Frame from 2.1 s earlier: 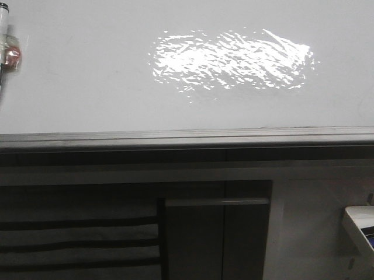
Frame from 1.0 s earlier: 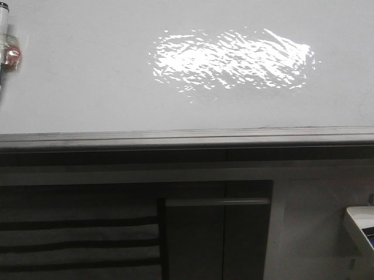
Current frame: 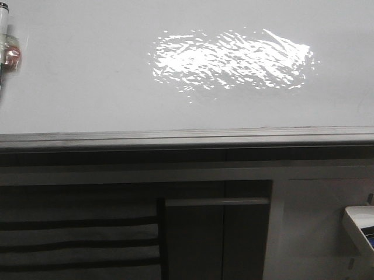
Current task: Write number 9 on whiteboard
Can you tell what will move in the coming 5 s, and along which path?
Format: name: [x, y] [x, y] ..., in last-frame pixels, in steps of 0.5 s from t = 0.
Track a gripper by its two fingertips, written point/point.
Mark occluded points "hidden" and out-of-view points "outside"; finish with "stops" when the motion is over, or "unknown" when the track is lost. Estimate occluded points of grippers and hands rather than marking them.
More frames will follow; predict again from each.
white marker with taped red magnet: [2, 52] [2, 52] [2, 52] [2, 52] [2, 52] [2, 52] [3, 51] [19, 45] [57, 31] [95, 17] [129, 10]
left gripper: outside outside outside outside outside [11, 86]/[5, 71] [4, 86]/[2, 73] [11, 81]/[11, 65] [34, 69]/[34, 45] [56, 57]/[58, 25] outside

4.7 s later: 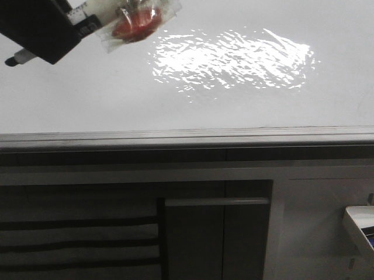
white marker with taped red magnet: [110, 12] [141, 8] [172, 5] [230, 1] [280, 33] [241, 66] [243, 92] [253, 100] [236, 45] [237, 35] [242, 35]
left gripper: [65, 52]/[68, 17] outside outside outside outside outside outside outside [111, 54]/[119, 23] [146, 71]/[149, 36] [189, 93]/[188, 52]
right gripper: outside outside outside outside [294, 38]/[313, 43] [246, 63]/[265, 66] [248, 89]/[266, 92] [262, 97]/[278, 97] [266, 41]/[265, 23] [271, 32]/[268, 10] [277, 33]/[273, 11]

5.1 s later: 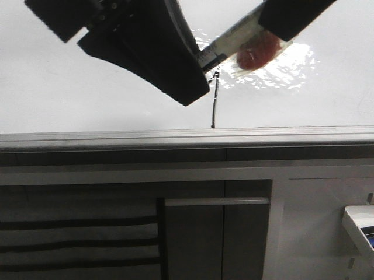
white marker with taped red magnet: [243, 35] [237, 40] [144, 38] [56, 42] [18, 51] [17, 52] stops
left gripper: [198, 97]/[196, 55] [190, 92]/[189, 60] [108, 75]/[109, 50] [37, 74]/[44, 44] [11, 87]/[27, 47] outside outside outside outside outside outside
right gripper: [278, 34]/[275, 12] [292, 32]/[286, 8] outside outside outside outside outside outside outside outside outside

